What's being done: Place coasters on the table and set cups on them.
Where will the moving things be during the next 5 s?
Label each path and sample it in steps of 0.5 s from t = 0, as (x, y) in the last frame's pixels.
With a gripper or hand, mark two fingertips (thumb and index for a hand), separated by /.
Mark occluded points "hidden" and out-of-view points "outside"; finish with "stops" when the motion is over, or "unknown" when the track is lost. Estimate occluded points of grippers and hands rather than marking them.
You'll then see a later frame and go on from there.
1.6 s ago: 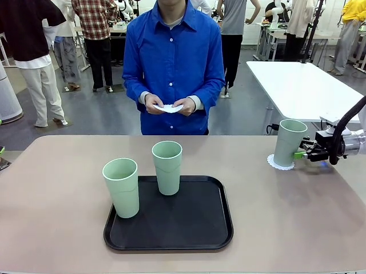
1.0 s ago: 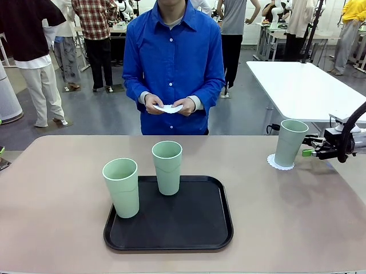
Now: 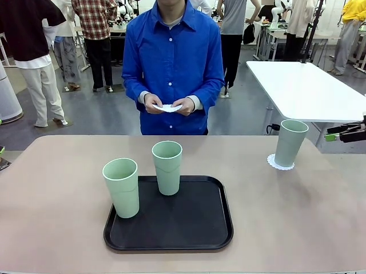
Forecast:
robot's right gripper: (328, 133)/(326, 138) (341, 126)/(331, 132) (334, 116)/(316, 127) (329, 116)/(310, 127) (331, 115)/(312, 126) (332, 116)/(313, 127) outside/(365, 168) outside/(365, 163) outside outside outside

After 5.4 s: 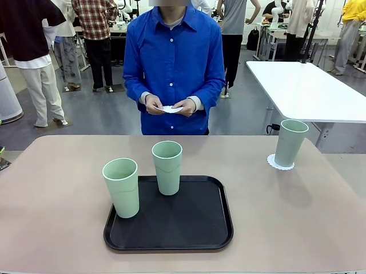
white scalloped coaster: (173, 109) (174, 110) (177, 107) (172, 135) (171, 153) (171, 157) stops
white scalloped coaster: (164, 109) (164, 108) (164, 108) (159, 107) (157, 107) (156, 109) (155, 110) (155, 112) (157, 111) stops
hand on the left: (162, 108)/(164, 113) (162, 108)/(164, 112) (161, 107)/(166, 111) (155, 106)/(161, 110) (153, 106)/(159, 111) (152, 108)/(157, 112) (152, 109)/(156, 113) (152, 111)/(155, 114) (154, 111)/(158, 114) (159, 110)/(162, 114) (157, 111)/(160, 114)
hand on the right: (173, 107)/(176, 112) (178, 108)/(178, 113) (180, 108)/(178, 110) (180, 135)/(180, 138) (181, 145)/(181, 152) (176, 137)/(175, 144) (169, 125)/(167, 131) (162, 113)/(159, 117) (163, 110)/(160, 114) stops

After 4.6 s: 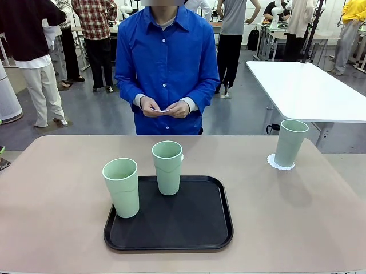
robot's right gripper: outside outside (365, 93)/outside (278, 122)/(277, 133) (254, 148)/(254, 161) (250, 156)/(250, 168) (245, 147)/(244, 159) (230, 122)/(228, 138) (219, 143)/(223, 162) (212, 151)/(215, 168) (208, 153)/(210, 169)

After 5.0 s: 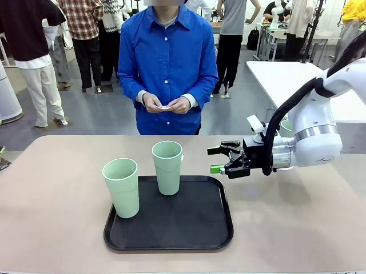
light green cup: (168, 167) (168, 167) (168, 167) (168, 167) (168, 167) (168, 167) (168, 167) (167, 167) (166, 167) (166, 167) (162, 159)
robot's right gripper: (208, 153)/(210, 169) (200, 161)/(203, 177) (190, 166)/(192, 182) (181, 165)/(183, 181) (180, 166)/(182, 182) (176, 167)/(178, 183) (171, 168)/(173, 184) (169, 169)/(171, 185) (167, 171)/(169, 185) (166, 174)/(167, 182) (165, 168)/(168, 182)

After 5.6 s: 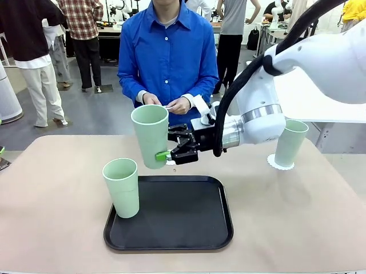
light green cup: (152, 135) (154, 129) (158, 124) (163, 118) (168, 113) (170, 112) (171, 115) (173, 120) (170, 128) (169, 132) (169, 136)
robot's right gripper: (154, 141)/(156, 156) (158, 133)/(159, 148) (159, 132)/(160, 146) (173, 111)/(173, 120) (171, 118)/(170, 125) (171, 118)/(170, 125) (171, 122)/(173, 129) (173, 125)/(174, 133) (172, 135)/(172, 143) (171, 137)/(172, 145) (170, 140)/(171, 148)

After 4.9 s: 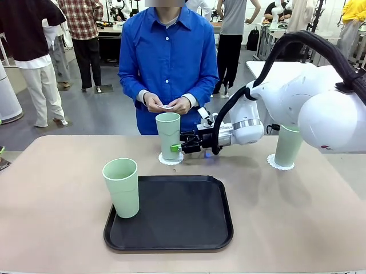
robot's right gripper: (170, 140)/(171, 148) (170, 141)/(171, 149) (171, 142)/(173, 150) (172, 142)/(174, 151) (173, 143)/(174, 152) (173, 143)/(175, 152) (176, 141)/(178, 150) (185, 134)/(186, 143) (199, 116)/(197, 125) (218, 120)/(204, 129) (215, 123)/(196, 133)

